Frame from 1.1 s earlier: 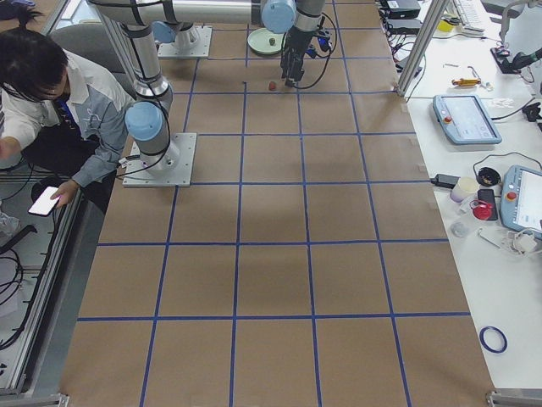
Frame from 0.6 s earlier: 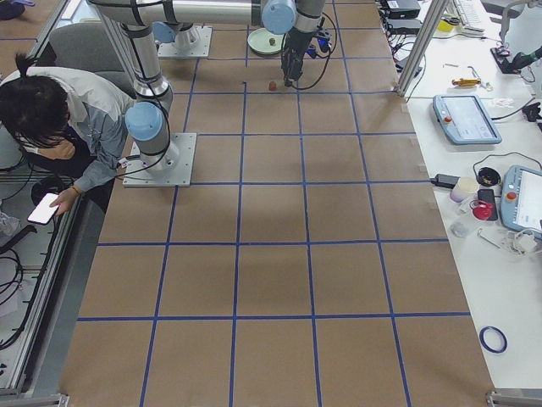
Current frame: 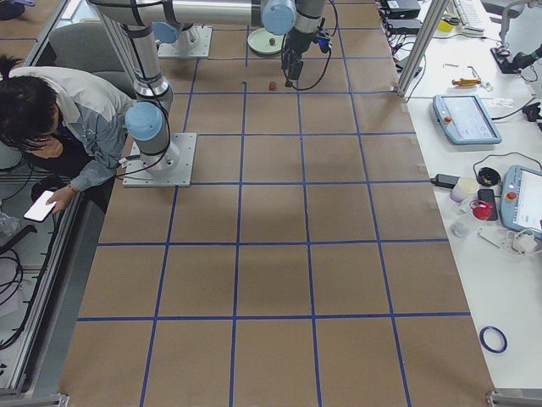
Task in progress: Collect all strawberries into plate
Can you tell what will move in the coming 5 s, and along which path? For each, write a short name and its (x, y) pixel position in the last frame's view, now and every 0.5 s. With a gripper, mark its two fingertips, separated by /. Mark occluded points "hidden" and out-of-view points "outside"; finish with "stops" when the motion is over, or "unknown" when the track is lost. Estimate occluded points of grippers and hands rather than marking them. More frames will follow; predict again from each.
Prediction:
robot's left gripper: (287, 63)/(290, 68) (282, 47)/(282, 51) (274, 39)/(273, 43) (272, 38)/(270, 45) (281, 33)/(278, 45) (280, 45)/(280, 58) (274, 64)/(278, 74) (270, 76)/(276, 85) (269, 80)/(273, 88) (269, 82)/(272, 89) (271, 81)/(273, 85)

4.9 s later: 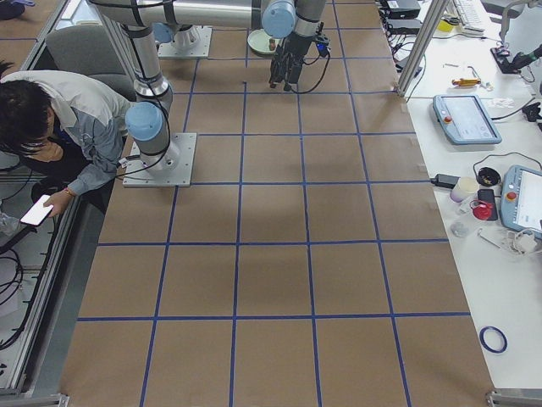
red strawberry: (272, 86) hidden hidden hidden hidden (263, 36) hidden (278, 37) stops
robot's left gripper: (270, 83)/(272, 87) (276, 68)/(277, 72) (274, 45)/(273, 49) (268, 36)/(266, 39) (268, 33)/(264, 40) (278, 23)/(273, 34) (290, 12)/(288, 26) (285, 3)/(283, 16) outside/(275, 5) outside outside/(277, 1)
robot's right gripper: (282, 75)/(286, 90) (282, 75)/(286, 90) (282, 75)/(286, 90) (282, 76)/(285, 92) (282, 76)/(285, 92) (282, 75)/(285, 91) (283, 72)/(286, 88) (285, 65)/(287, 81) (289, 65)/(291, 81) (293, 62)/(295, 79) (292, 60)/(293, 76)

